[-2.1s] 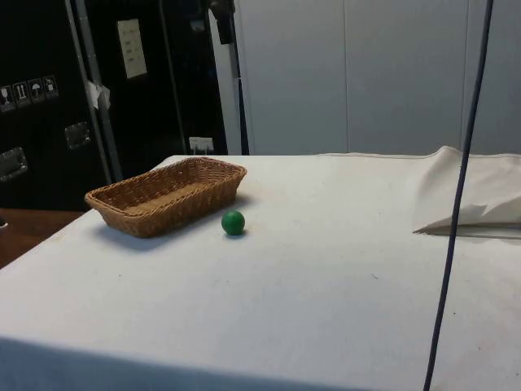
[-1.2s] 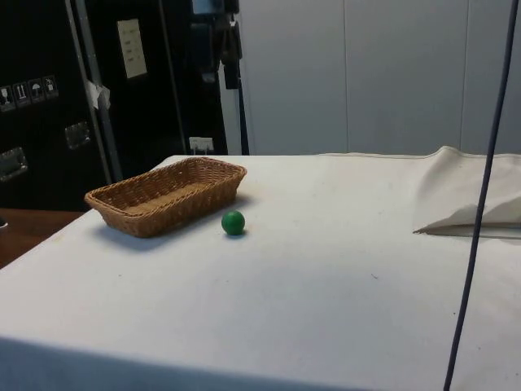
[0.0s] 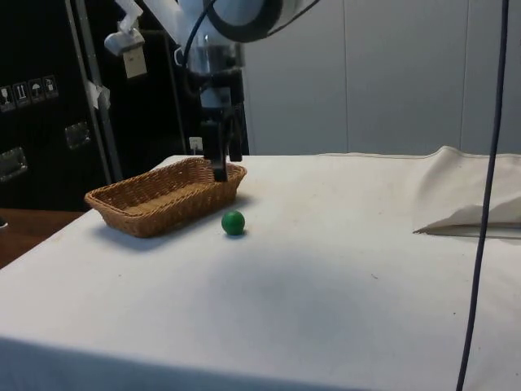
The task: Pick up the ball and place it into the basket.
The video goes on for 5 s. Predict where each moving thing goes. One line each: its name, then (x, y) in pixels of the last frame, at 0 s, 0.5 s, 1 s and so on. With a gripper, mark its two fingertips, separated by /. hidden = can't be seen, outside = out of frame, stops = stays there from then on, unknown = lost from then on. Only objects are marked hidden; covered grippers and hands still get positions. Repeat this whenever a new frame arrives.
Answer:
green ball: (233, 223) (233, 223) (233, 223) (233, 223) (233, 223) (233, 223) (230, 213) (220, 190) (207, 160) (192, 134) (176, 121)
black two-finger gripper: (221, 179)/(236, 160) (223, 205)/(238, 182) (226, 221)/(241, 196) (228, 228)/(243, 203) (228, 230)/(242, 209) (230, 230)/(240, 214) (226, 221)/(235, 208) (216, 198)/(225, 185) (203, 169)/(212, 157) (188, 141)/(198, 132) (171, 128)/(182, 120)

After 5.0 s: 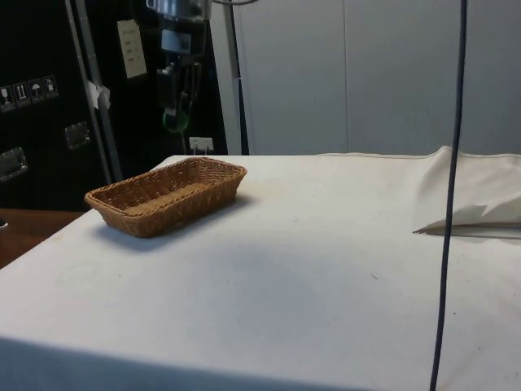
green ball: (176, 121) (164, 141) (157, 163) (154, 182) (152, 199) stops
black two-finger gripper: (171, 128)/(182, 120) (158, 149)/(170, 140) (151, 171)/(164, 161) (148, 191)/(161, 180) (145, 207)/(160, 195) (142, 206)/(165, 191) (140, 188)/(168, 173) (141, 160)/(170, 148) (144, 137)/(168, 128) (144, 126)/(164, 116) (150, 125)/(163, 114)

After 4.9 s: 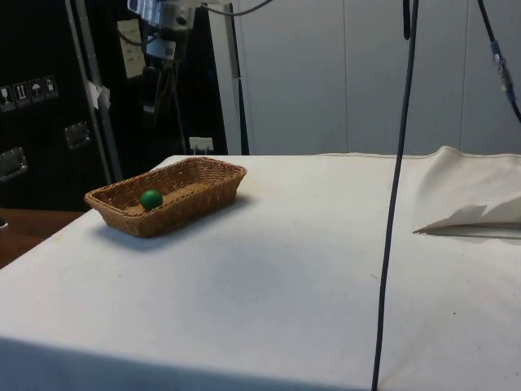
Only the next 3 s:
black two-finger gripper: (150, 125)/(164, 114) (151, 125)/(162, 113) (166, 126)/(169, 113) (183, 123)/(183, 111) (201, 120)/(197, 108) (206, 114)/(205, 103) (207, 109)/(211, 99)

